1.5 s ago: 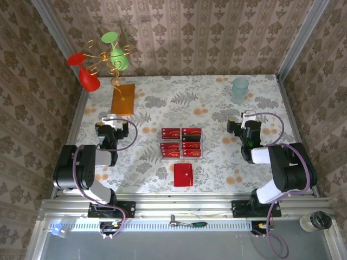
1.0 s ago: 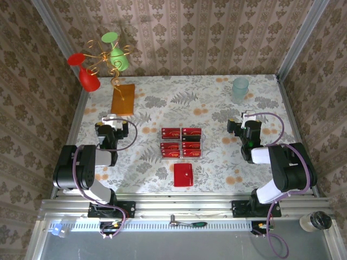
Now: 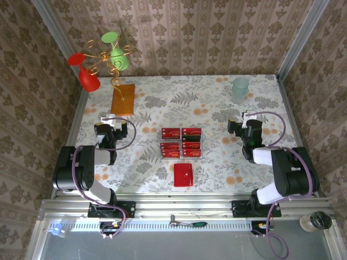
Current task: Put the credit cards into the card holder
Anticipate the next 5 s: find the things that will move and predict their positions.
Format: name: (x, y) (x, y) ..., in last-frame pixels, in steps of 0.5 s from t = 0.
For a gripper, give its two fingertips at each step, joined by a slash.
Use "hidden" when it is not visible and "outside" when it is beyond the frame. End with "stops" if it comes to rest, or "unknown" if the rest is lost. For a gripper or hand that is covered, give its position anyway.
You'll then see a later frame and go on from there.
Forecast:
clear rack of red cards: (181, 143) (181, 143) (181, 143) (181, 143) (185, 142) (192, 139) (197, 135) (197, 135) (196, 133) (195, 124) (193, 119)
robot's left gripper: (102, 123)/(121, 122) (99, 110)/(119, 106) (123, 147)/(142, 143) (130, 151)/(149, 148) (138, 143)/(157, 140) (148, 132)/(166, 130) (148, 125)/(167, 123) (130, 123)/(149, 119) (125, 127)/(144, 122) (123, 131)/(142, 126) (124, 132)/(143, 127)
robot's right gripper: (233, 119)/(252, 120) (237, 98)/(255, 103) (198, 148)/(215, 146) (199, 158)/(217, 154) (202, 154)/(221, 152) (208, 147)/(226, 148) (204, 149)/(221, 150) (186, 153)/(202, 154) (180, 148)/(196, 149) (181, 135)/(196, 138) (176, 132)/(190, 135)

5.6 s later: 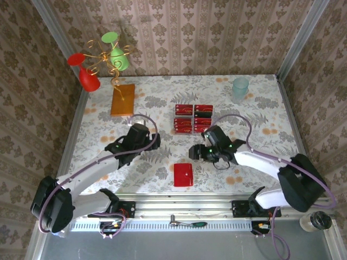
red card holder wallet: (183, 175) (183, 175) (183, 175) (183, 175) (183, 174) (183, 174) (183, 174) (181, 174) (178, 164) (174, 144) (170, 132)
robot's left gripper: (136, 138)/(155, 137) (148, 151)/(167, 154) (152, 155)/(171, 160) (153, 156)/(172, 161) (154, 156)/(173, 162) (155, 156)/(174, 162) (156, 156)/(174, 162) (156, 157)/(175, 163) (150, 148)/(169, 150) (148, 133)/(165, 128) (161, 129)/(170, 119)
robot's right gripper: (190, 155)/(201, 157) (191, 178)/(197, 179) (188, 181)/(195, 182) (186, 180)/(192, 181) (187, 179)/(194, 180) (189, 182)/(195, 182) (186, 181)/(193, 182) (186, 180)/(188, 180) (187, 173)/(187, 173) (179, 147)/(179, 147) (172, 132)/(173, 133)

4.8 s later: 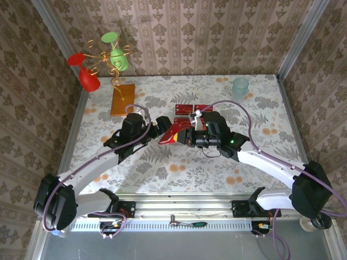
red card holder wallet: (170, 134) (169, 129) (168, 126) (168, 124) (167, 126) (166, 129) (166, 131) (166, 130) (166, 127) (167, 125) (168, 121)
robot's left gripper: (157, 130)/(170, 121) (166, 125)/(172, 113) (164, 121)/(168, 111) (164, 119)/(166, 115) (162, 119)/(162, 118) (163, 128)/(164, 127) (161, 126)/(162, 125) (161, 126)/(162, 125) (161, 124)/(162, 123) (162, 120)/(163, 119) (164, 116)/(164, 115)
robot's right gripper: (175, 138)/(175, 138) (171, 132)/(171, 132) (175, 132)/(175, 133) (175, 132)/(176, 132) (180, 132)/(185, 134) (169, 126)/(180, 126) (167, 131)/(179, 131) (168, 130)/(179, 129) (192, 139)/(205, 140) (175, 125)/(184, 128) (173, 122)/(176, 124)

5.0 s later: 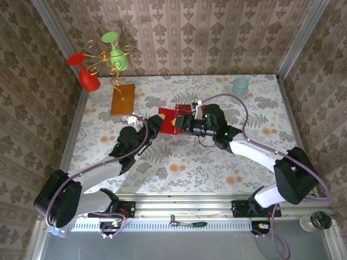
red card holder wallet: (168, 121) (170, 119) (169, 118) (169, 118) (172, 126) (175, 135) (177, 138) (178, 139) (177, 142) (175, 147) (175, 152)
robot's left gripper: (164, 116)/(164, 115) (165, 114)/(165, 113) (165, 113)/(165, 112) (165, 113)/(165, 110) (151, 124)/(160, 117) (162, 121)/(181, 121) (160, 126)/(179, 130) (156, 126)/(176, 130) (147, 136)/(167, 139) (146, 142)/(165, 146) (142, 146)/(160, 150)
robot's right gripper: (173, 122)/(176, 123) (178, 121)/(179, 122) (177, 119)/(178, 121) (177, 119)/(177, 120) (180, 127)/(180, 127) (183, 135)/(183, 135) (184, 137)/(184, 137) (185, 137)/(185, 137) (188, 141)/(188, 141) (188, 147)/(188, 147) (186, 149)/(188, 151)

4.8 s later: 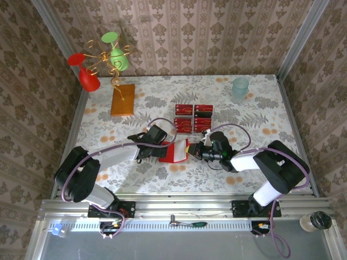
robot's left gripper: (143, 145)/(162, 149) (141, 147)/(159, 151) (141, 147)/(159, 150) (140, 147)/(158, 150) (139, 148)/(158, 151) (139, 147)/(158, 151) (139, 147)/(158, 150) (142, 147)/(161, 150) (139, 152)/(158, 153) (150, 138)/(170, 141) (151, 145)/(169, 148)
robot's right gripper: (186, 150)/(187, 150) (188, 148)/(193, 152) (190, 146)/(195, 147) (190, 147)/(193, 148) (195, 151)/(197, 151) (179, 143)/(180, 143) (170, 150)/(170, 150) (168, 149)/(169, 149) (177, 145)/(177, 145) (183, 144)/(183, 144) (185, 144)/(185, 145)

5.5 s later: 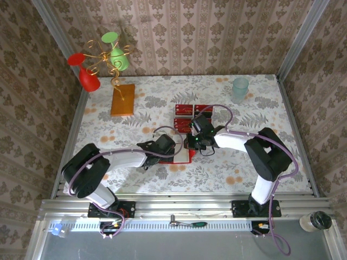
robot's left gripper: (150, 149)/(169, 152) (154, 147)/(173, 149) (157, 147)/(175, 150) (159, 149)/(174, 153) (159, 150)/(174, 153) stops
robot's right gripper: (185, 146)/(185, 146) (184, 147)/(185, 147) (181, 147)/(181, 147) (180, 147)/(181, 147) (179, 142)/(185, 143) (177, 144)/(183, 146) (175, 143)/(180, 146) (177, 145)/(182, 148) (182, 146)/(183, 147) (178, 149)/(179, 149) (177, 149)/(177, 149)

